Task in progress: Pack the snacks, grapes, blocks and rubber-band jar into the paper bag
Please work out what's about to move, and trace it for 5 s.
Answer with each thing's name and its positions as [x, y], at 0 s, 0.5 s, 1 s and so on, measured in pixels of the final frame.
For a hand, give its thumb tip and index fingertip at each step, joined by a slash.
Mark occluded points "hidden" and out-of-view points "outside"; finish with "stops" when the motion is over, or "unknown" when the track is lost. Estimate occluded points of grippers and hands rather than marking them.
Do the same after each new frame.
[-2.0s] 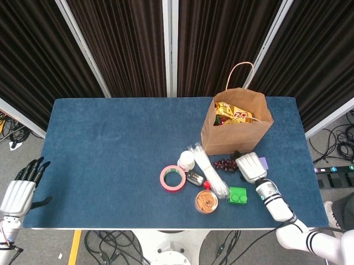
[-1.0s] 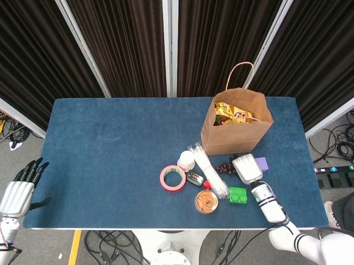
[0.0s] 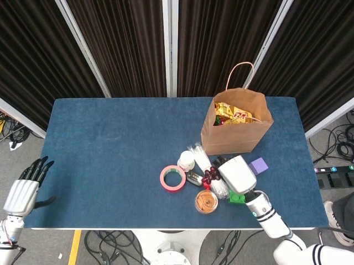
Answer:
bunch of dark red grapes: [216, 173] [184, 156] [194, 104] [225, 90] [241, 95] [238, 109] hidden hidden hidden hidden hidden
right robot hand: [220, 176]/[213, 162] [188, 161]/[179, 145] [200, 108]/[191, 92] [230, 94]/[226, 76] [246, 96]/[244, 77] [244, 102]/[241, 79] [235, 101]/[237, 75] [235, 119]/[237, 97] [259, 171]/[253, 149] [278, 174]/[269, 151] [266, 172]/[258, 153]

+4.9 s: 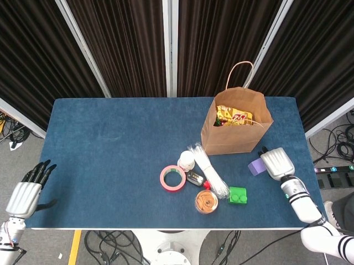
purple cube block: [258, 167] [257, 167] [256, 165] [254, 164] [255, 163] [254, 163] [255, 165] [255, 165] [232, 166] [189, 143] [214, 104]
right robot hand: [267, 172]/[259, 153] [263, 173]/[254, 154] [262, 173]/[254, 154] [261, 174]/[252, 153] [258, 173]/[248, 150] [258, 174]/[248, 152] [257, 173]/[249, 154] [257, 173]/[249, 154] [237, 175]/[228, 155] [196, 156]/[185, 135] [218, 117]/[211, 97]

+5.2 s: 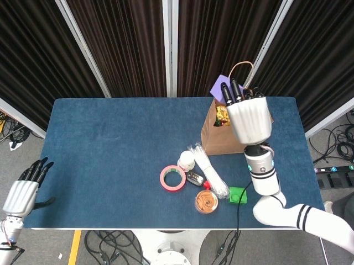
purple cube block: [226, 90] [250, 83] [248, 93] [246, 109] [253, 117] stops
right robot hand: [228, 104]/[223, 84] [251, 97]/[250, 74] [253, 103]/[253, 78] [248, 105]/[248, 78] [222, 118]/[221, 91] [223, 152]/[215, 125] [246, 186]/[235, 161] [250, 202]/[240, 177] [246, 206]/[237, 181] [243, 206]/[234, 182] [240, 206]/[232, 183]

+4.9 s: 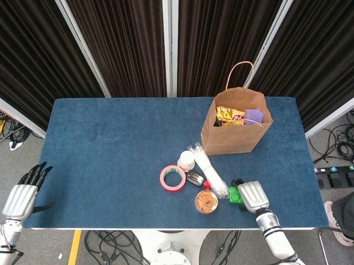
green toy brick: [237, 195] [237, 196] [233, 183] [213, 145] [208, 98] [232, 90] [237, 92] hidden [241, 116] stops
right robot hand: [240, 206]/[232, 183] [239, 206]/[232, 183] [236, 193]/[230, 170] [215, 157]/[209, 130] [211, 111]/[207, 82] [235, 102]/[233, 74] [236, 104]/[236, 72] [222, 108]/[225, 69] [204, 146]/[197, 113] [221, 169]/[205, 145] [228, 179]/[214, 163]

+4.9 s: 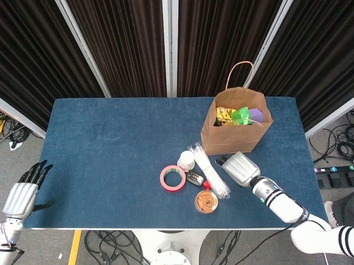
clear jar of rubber bands: [206, 202] [206, 202] [206, 202] [206, 202] [204, 201] [191, 188] [182, 138] [206, 93] [237, 86] [239, 100] [240, 104]
right robot hand: [229, 177]/[216, 161] [224, 190]/[206, 169] [213, 205]/[194, 187] [212, 209]/[194, 191] [209, 209]/[192, 191] [197, 196]/[181, 178] [188, 150]/[174, 127] [207, 109]/[197, 84] [237, 102]/[231, 75] [241, 113]/[237, 87] [242, 115]/[238, 88]

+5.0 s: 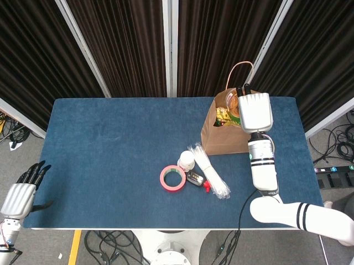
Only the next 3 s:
clear jar of rubber bands: [240, 104] [230, 115] stops
left robot hand: [53, 202]/[51, 165] [53, 202]/[51, 166] [54, 198]/[51, 163] [53, 200]/[51, 165] [54, 199]/[52, 163] [60, 195]/[58, 159] [61, 193]/[59, 157]
right robot hand: [242, 115]/[238, 88] [240, 110]/[237, 84] [214, 108]/[213, 72] [203, 157]/[189, 127] [246, 186]/[232, 161] [281, 192]/[274, 166] [292, 192]/[288, 165]

